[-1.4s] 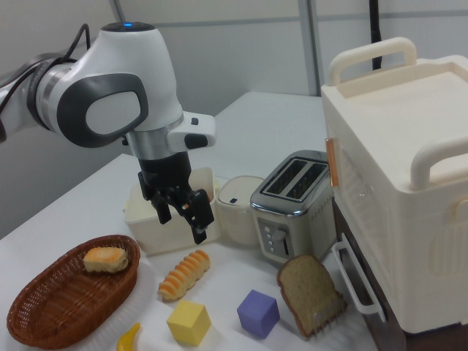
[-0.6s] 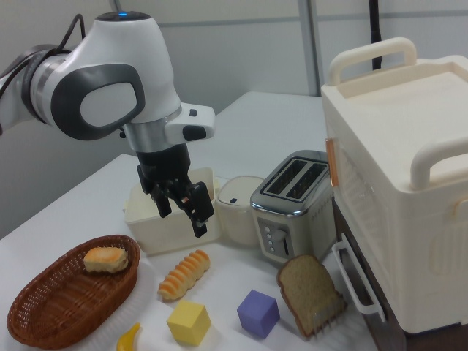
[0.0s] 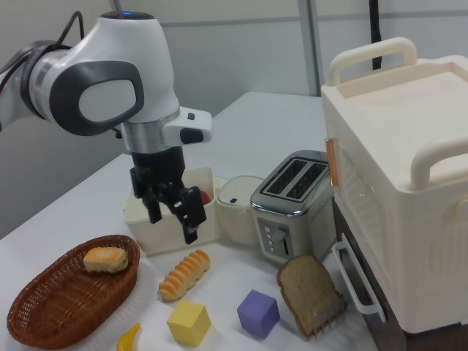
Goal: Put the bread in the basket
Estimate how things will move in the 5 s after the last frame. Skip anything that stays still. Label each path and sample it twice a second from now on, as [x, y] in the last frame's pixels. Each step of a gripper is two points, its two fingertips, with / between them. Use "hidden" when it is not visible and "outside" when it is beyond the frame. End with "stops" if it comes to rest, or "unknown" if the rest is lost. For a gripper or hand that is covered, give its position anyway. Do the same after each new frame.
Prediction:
gripper: [191, 240]/[158, 222] [185, 240]/[152, 223] [186, 240]/[152, 222] [186, 238]/[152, 221] [185, 234]/[151, 219] [197, 232]/[172, 216] [199, 242]/[177, 225] [187, 259]/[166, 243] [186, 273]/[163, 262] stops

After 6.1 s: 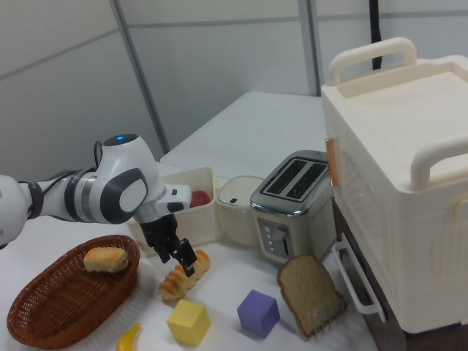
long ridged bread roll: [185, 274] [185, 274] [187, 273] [189, 272] [193, 270] [198, 267] [182, 263] [154, 259] [127, 255] [74, 267] [61, 291]
gripper: [190, 273]/[168, 261] [186, 280]/[163, 270] [190, 287]/[168, 277] [195, 283]/[172, 274] [201, 283]/[179, 275] [195, 283]/[192, 282] [188, 270]/[187, 270] [172, 270]/[170, 270] [125, 268]/[123, 268] [64, 274]/[62, 275] [48, 291]/[46, 292]

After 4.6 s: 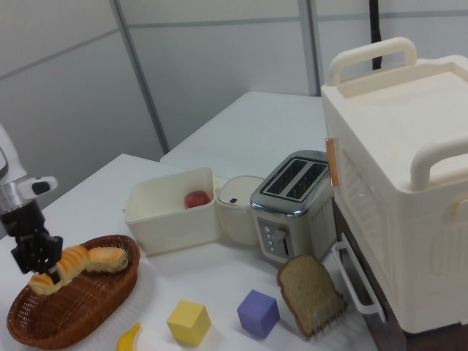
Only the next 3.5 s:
long ridged bread roll: [60, 271] [62, 298] [60, 310] [54, 311] [48, 311] stops
gripper: [56, 281]/[54, 281] [49, 294]/[47, 294] [63, 289]/[36, 296] [76, 278]/[44, 284] [142, 254]/[116, 252] [177, 233]/[155, 218] [175, 232]/[152, 213] [178, 234]/[154, 215]

